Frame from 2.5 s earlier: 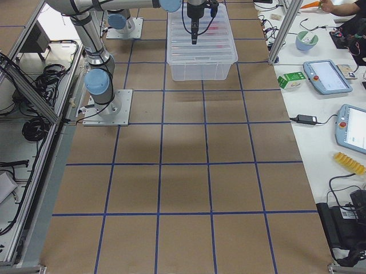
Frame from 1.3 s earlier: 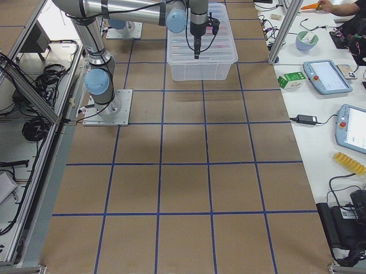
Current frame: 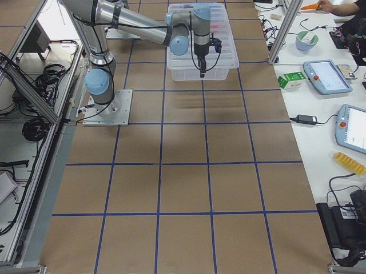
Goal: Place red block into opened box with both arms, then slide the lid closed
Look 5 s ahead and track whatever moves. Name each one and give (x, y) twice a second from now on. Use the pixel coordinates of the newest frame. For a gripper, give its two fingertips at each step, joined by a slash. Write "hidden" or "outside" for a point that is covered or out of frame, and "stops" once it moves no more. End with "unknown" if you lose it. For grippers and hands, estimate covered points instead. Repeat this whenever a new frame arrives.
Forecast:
clear plastic box lid: (201, 37) (202, 42) (202, 46) (202, 50) stops
black robot gripper: (202, 78)/(202, 74) (203, 84)/(203, 81) (203, 90)/(203, 86) (202, 94)/(202, 91) (202, 96)/(202, 92) (201, 79)/(201, 76) (200, 62)/(200, 59) (197, 54)/(197, 51) (194, 48)/(194, 45) stops

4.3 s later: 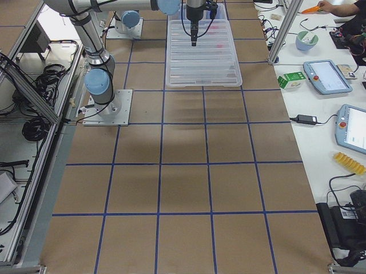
black robot gripper: (194, 46)/(194, 43) (194, 47)/(194, 44) (193, 47)/(193, 44) (194, 47)/(194, 44) (194, 47)/(194, 44) (194, 47)/(194, 44) (194, 47)/(194, 44) (196, 49)/(196, 46) (197, 69)/(197, 65) (194, 84)/(194, 81) (193, 91)/(193, 88)

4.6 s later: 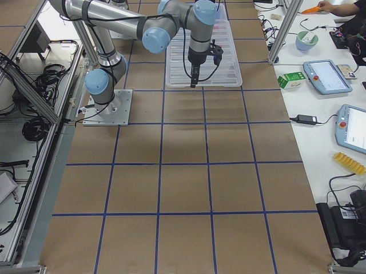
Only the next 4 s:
clear plastic box lid: (202, 53) (202, 51) (202, 49) (201, 44) (201, 38) (200, 33) stops
black robot gripper: (193, 87)/(193, 84) (193, 92)/(193, 89) (193, 97)/(193, 94) (194, 91)/(194, 88) (195, 82)/(195, 79) (195, 71)/(195, 67) (193, 50)/(193, 47) (192, 40)/(192, 37) (191, 39)/(191, 36)

